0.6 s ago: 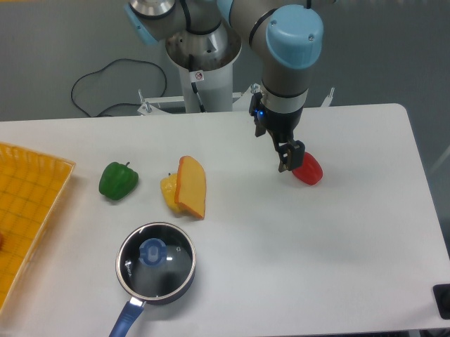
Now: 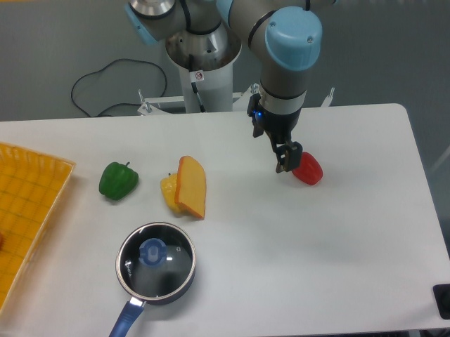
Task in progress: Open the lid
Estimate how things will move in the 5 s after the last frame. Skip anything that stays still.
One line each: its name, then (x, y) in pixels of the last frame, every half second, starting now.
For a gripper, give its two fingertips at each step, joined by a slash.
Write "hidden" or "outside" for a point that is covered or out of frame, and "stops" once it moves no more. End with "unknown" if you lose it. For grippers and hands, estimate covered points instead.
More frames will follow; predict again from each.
gripper: (280, 170)/(259, 137) (276, 170)/(251, 139) (263, 174)/(236, 144) (255, 180)/(227, 152) (225, 192)/(200, 162) (195, 209)/(178, 175) (178, 233)/(166, 198) (167, 258)/(153, 223) (161, 274)/(147, 238) (158, 274)/(145, 239) (157, 272)/(144, 237)

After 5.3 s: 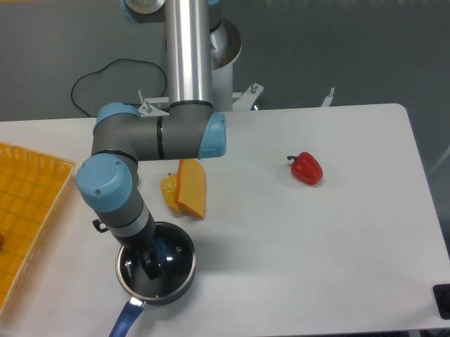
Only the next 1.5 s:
glass lid with blue knob: (155, 260) (155, 260) (153, 255) (153, 249)
gripper: (157, 271)/(144, 236) (157, 268)/(145, 235) (156, 261)/(147, 239) (155, 255)/(146, 233)

